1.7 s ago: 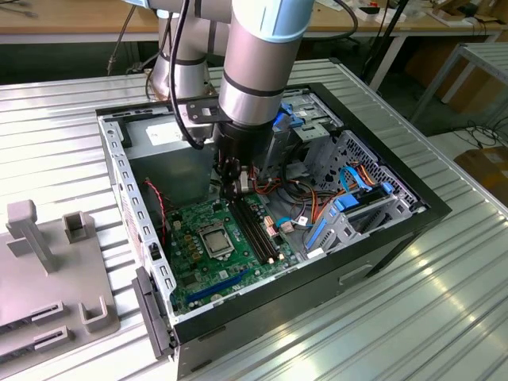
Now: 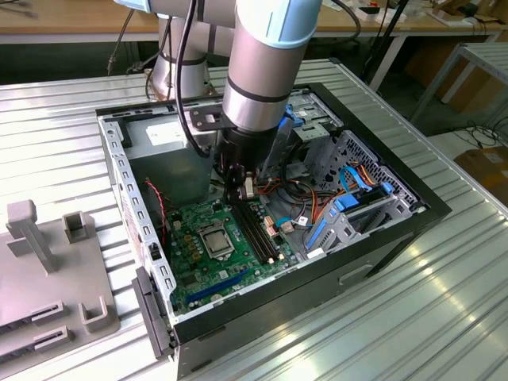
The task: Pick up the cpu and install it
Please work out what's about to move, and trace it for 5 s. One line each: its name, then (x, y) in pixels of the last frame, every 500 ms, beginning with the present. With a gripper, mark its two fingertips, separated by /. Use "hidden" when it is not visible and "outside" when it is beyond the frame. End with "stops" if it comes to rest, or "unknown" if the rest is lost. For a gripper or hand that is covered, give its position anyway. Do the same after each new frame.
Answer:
gripper: (229, 203)/(230, 204) (231, 206)/(231, 206) (232, 208)/(232, 208) (233, 210)/(233, 210) (233, 211)/(233, 212) (233, 213)/(233, 214) (234, 215)/(234, 215) (235, 217)/(235, 217) (236, 219)/(236, 220) (237, 221)/(237, 222) (237, 223)/(237, 223)

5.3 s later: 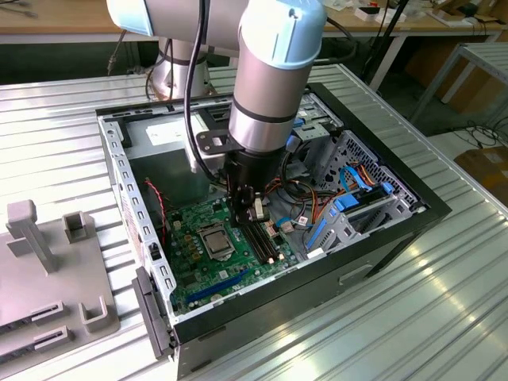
gripper: (237, 225)/(237, 225) (237, 227)/(237, 227) (238, 228)/(238, 229) (239, 230)/(239, 230) (239, 232)/(239, 232) (239, 233)/(239, 233) (239, 234)/(239, 235) stops

